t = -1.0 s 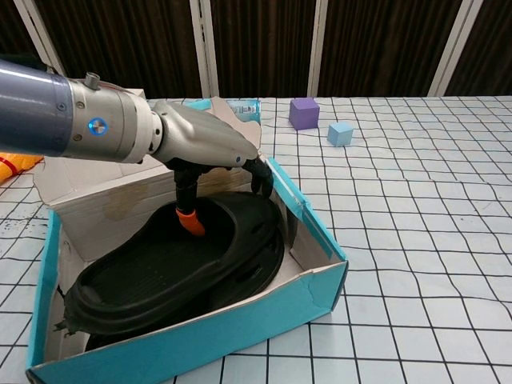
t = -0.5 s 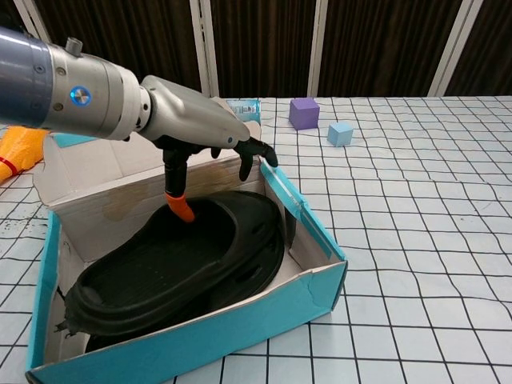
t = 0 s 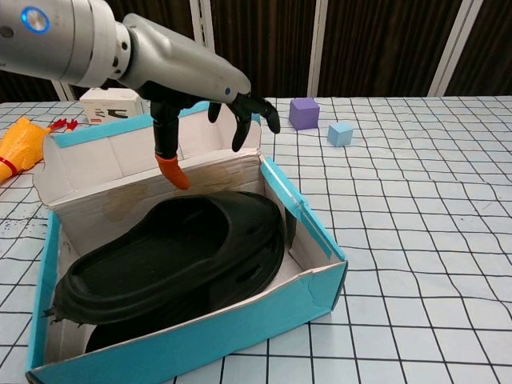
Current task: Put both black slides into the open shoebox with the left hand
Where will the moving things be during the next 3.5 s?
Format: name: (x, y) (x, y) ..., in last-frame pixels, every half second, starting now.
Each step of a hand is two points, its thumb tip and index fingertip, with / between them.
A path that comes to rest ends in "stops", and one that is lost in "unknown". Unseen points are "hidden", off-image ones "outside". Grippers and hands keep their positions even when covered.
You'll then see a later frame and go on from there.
left robot hand: (186, 187)/(277, 131) (176, 217)/(249, 176) (153, 257)/(215, 225) (132, 288)/(190, 258) (119, 274)/(186, 241) (44, 214)/(146, 157) outside outside

